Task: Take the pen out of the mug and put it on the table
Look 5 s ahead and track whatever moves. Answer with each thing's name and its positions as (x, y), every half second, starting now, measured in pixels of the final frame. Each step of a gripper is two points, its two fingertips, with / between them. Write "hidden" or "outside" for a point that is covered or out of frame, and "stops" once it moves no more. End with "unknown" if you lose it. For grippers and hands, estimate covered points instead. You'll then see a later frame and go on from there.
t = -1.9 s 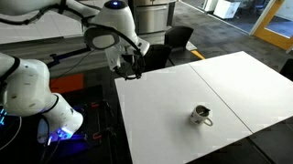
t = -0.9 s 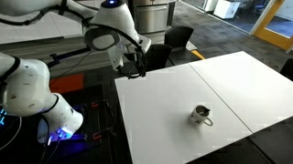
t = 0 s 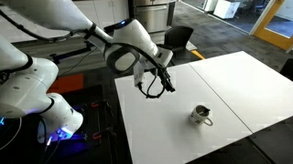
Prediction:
gripper: (174, 90)/(169, 78) (191, 93)/(184, 80) (197, 94)/(190, 83) (199, 97)/(192, 86) (198, 104)/(192, 92) (204, 110)/(198, 97) (205, 111)/(200, 98) (207, 110)/(201, 98) (206, 111)/(200, 99) stops

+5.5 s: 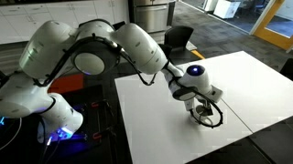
black and white marker pen: (202, 113) (202, 113) (202, 113) (202, 114) (203, 114) (203, 114) (204, 113) (204, 107) (202, 98) (196, 89) (189, 84)
gripper: (210, 114)/(205, 101) (212, 114)/(207, 103) (212, 114)/(208, 105) (211, 113)/(209, 107) (211, 111)/(210, 108) (211, 110)/(210, 108) (212, 108)/(211, 106) (213, 102)/(212, 100) (210, 89)/(209, 86) (204, 78)/(202, 76) (196, 78)/(195, 76)

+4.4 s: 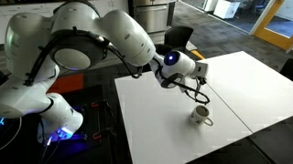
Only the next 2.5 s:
black and white marker pen: (198, 90) (190, 84) (185, 90) (179, 94) (177, 104) (177, 104)
gripper: (206, 80)/(204, 78) (196, 76)/(195, 74) (192, 82)/(191, 81) (185, 86)/(184, 85) (187, 91)/(181, 86) (193, 89)/(183, 83)

